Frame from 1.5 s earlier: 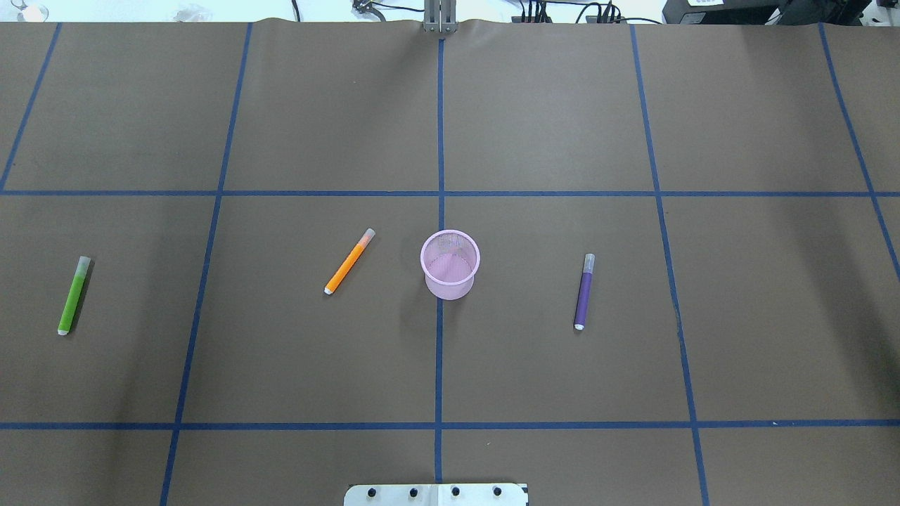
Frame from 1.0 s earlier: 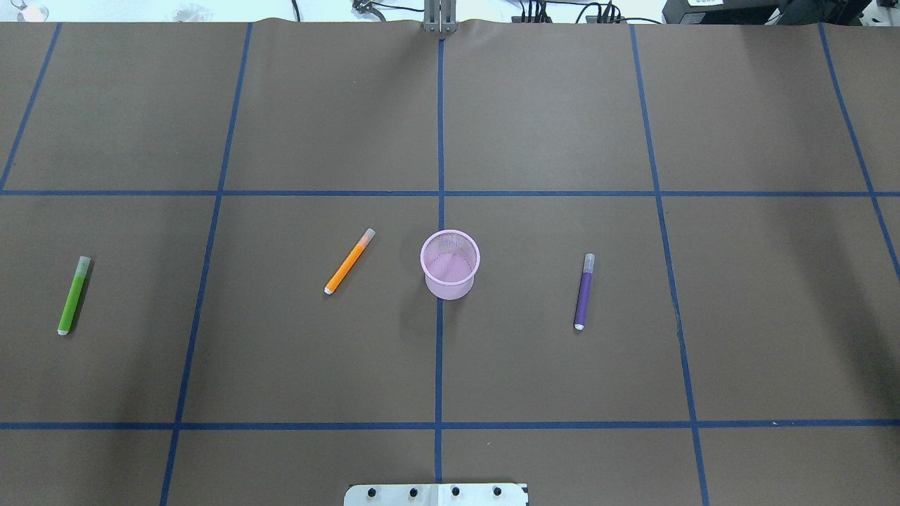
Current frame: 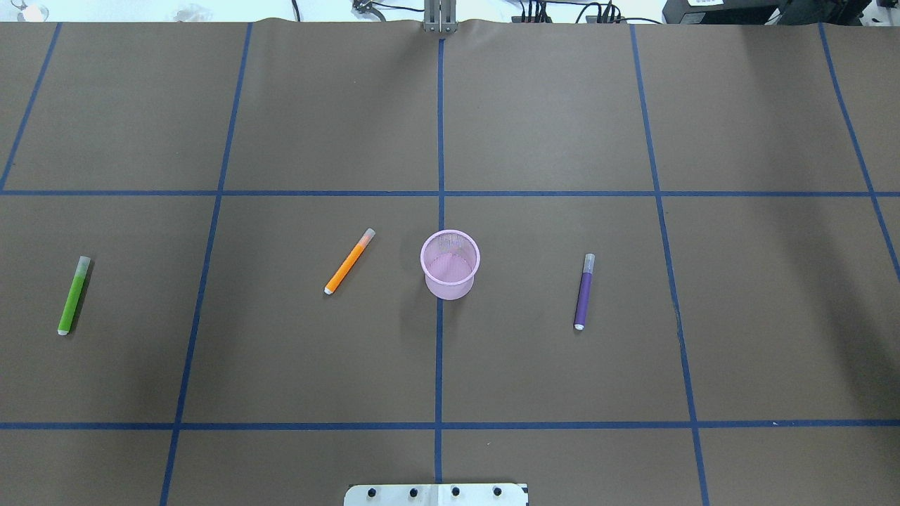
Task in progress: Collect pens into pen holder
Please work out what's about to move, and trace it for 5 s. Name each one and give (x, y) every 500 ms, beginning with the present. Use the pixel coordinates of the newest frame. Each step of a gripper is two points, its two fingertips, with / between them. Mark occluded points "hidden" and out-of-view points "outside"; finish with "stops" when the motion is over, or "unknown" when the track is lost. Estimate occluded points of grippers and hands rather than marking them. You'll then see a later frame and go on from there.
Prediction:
robot's left gripper: outside outside outside outside/(39, 215) (22, 226)/(71, 238) (34, 239)/(82, 252) (44, 261)/(89, 271) (40, 272)/(76, 279) (54, 276)/(88, 282) (70, 280)/(89, 284) (77, 283)/(87, 285)

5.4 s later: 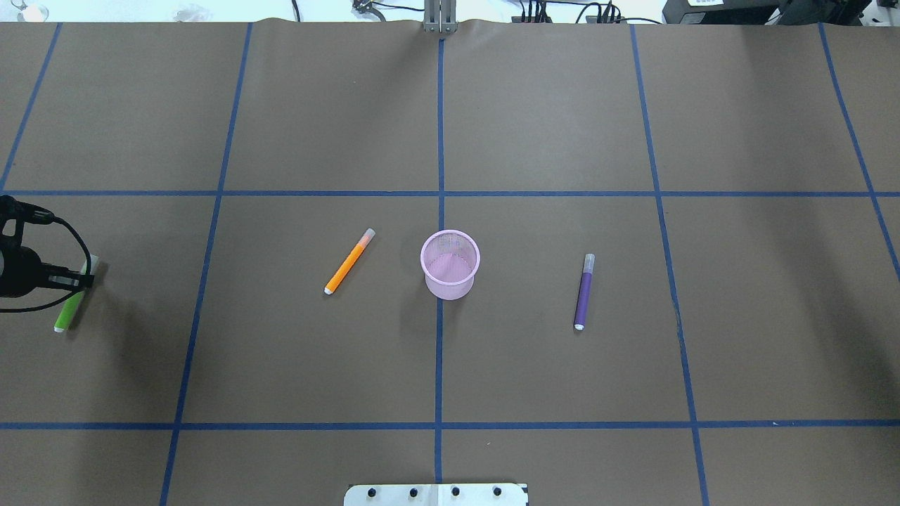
green pen: (76, 294) (98, 270) (156, 218) (297, 176) (426, 144) (454, 209) (455, 245) (454, 259) stops
robot's left gripper: (81, 279)/(91, 282) (106, 252)/(116, 255) (241, 166)/(249, 169) (380, 135)/(388, 140) (443, 134)/(450, 142) (459, 194)/(466, 202) (467, 224)/(473, 232) (453, 212)/(484, 248) (436, 179)/(474, 217) (354, 158)/(393, 192) (177, 144)/(217, 167)

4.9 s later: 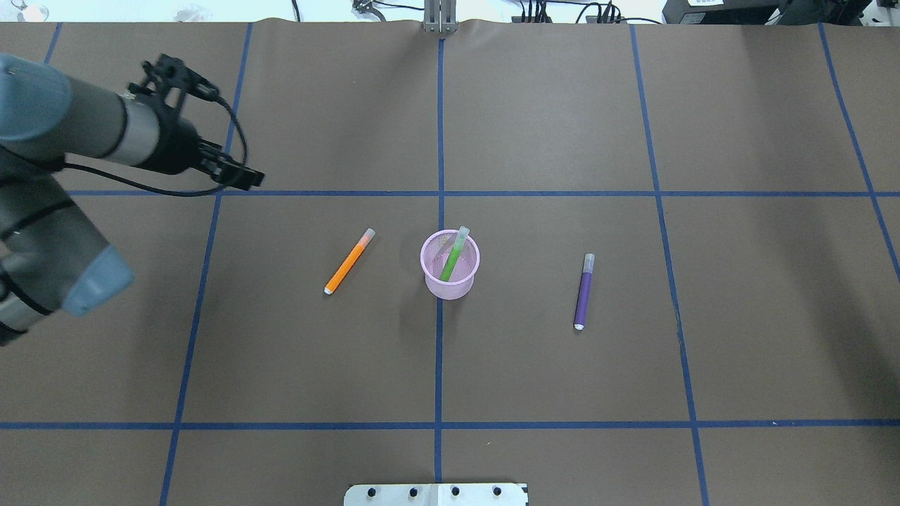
robot's left gripper: (223, 151)/(262, 178) (78, 138)/(119, 156) (31, 145)/(75, 161) stops
robot's right gripper: outside outside outside outside outside outside outside outside outside (884, 187)/(892, 184) (802, 131)/(809, 130)

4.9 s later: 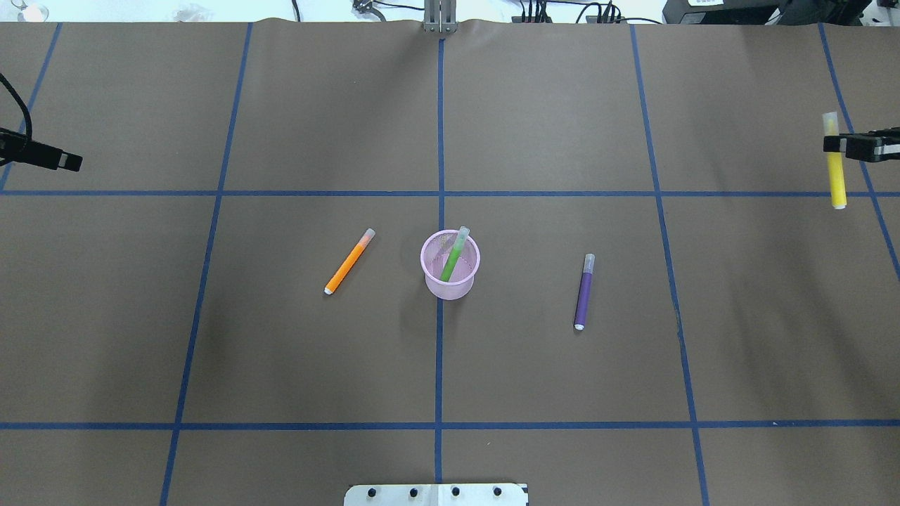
yellow pen: (835, 160) (714, 165) (593, 170) (499, 186) (453, 210) (447, 238) (447, 257) stops
robot's right gripper: (823, 142)/(830, 141) (719, 114)/(727, 115) (575, 134)/(585, 135) (482, 169)/(493, 170) (446, 196)/(457, 197) (423, 202)/(460, 206) (444, 184)/(504, 193) (515, 193)/(573, 199) (564, 241)/(619, 245) (555, 265)/(601, 271) (577, 273)/(598, 276)

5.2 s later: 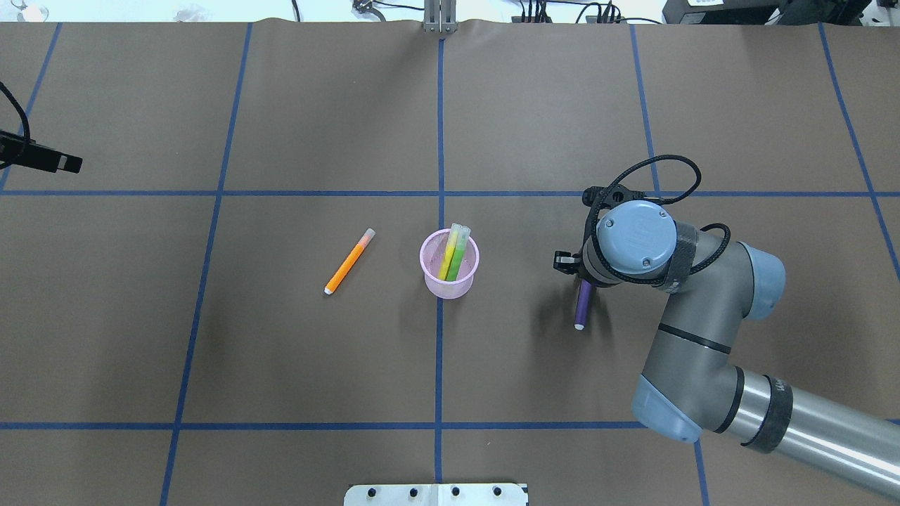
purple pen: (585, 292) (583, 291) (574, 272) (541, 224) (492, 206) (466, 214) (456, 225) (450, 238) (444, 251) stops
robot's left gripper: (35, 147)/(78, 165) (35, 147)/(79, 165) (35, 148)/(78, 165) (35, 149)/(78, 166) (34, 151)/(77, 167) (34, 154)/(77, 169) (34, 155)/(77, 171) (53, 163)/(95, 179) (165, 183)/(203, 199) (265, 202)/(306, 216) (305, 205)/(345, 219)
robot's right gripper: (581, 274)/(596, 276) (581, 277)/(593, 279) (574, 259)/(583, 261) (536, 199)/(546, 201) (488, 183)/(499, 187) (460, 197)/(471, 200) (447, 203)/(468, 208) (437, 185)/(492, 201) (493, 142)/(551, 157) (599, 109)/(659, 113) (687, 102)/(745, 100)

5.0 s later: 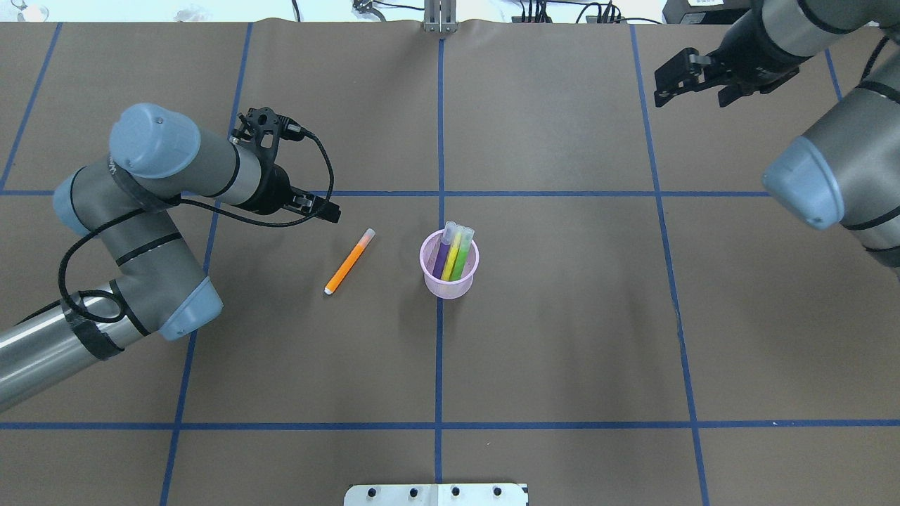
orange pen: (350, 261) (350, 261) (350, 261) (350, 261) (352, 261) (368, 247) (398, 219) (431, 204) (452, 213) (452, 248) (451, 257)
robot's left gripper: (306, 206)/(346, 219) (340, 222)/(370, 234) (351, 234)/(373, 244) (355, 240)/(373, 248) (359, 242)/(371, 247) (368, 224)/(375, 227) (410, 195)/(417, 199) (437, 176)/(443, 180) (455, 190)/(462, 195) (450, 189)/(465, 200) (433, 182)/(470, 210)
robot's right gripper: (688, 102)/(746, 100) (714, 105)/(771, 101) stops

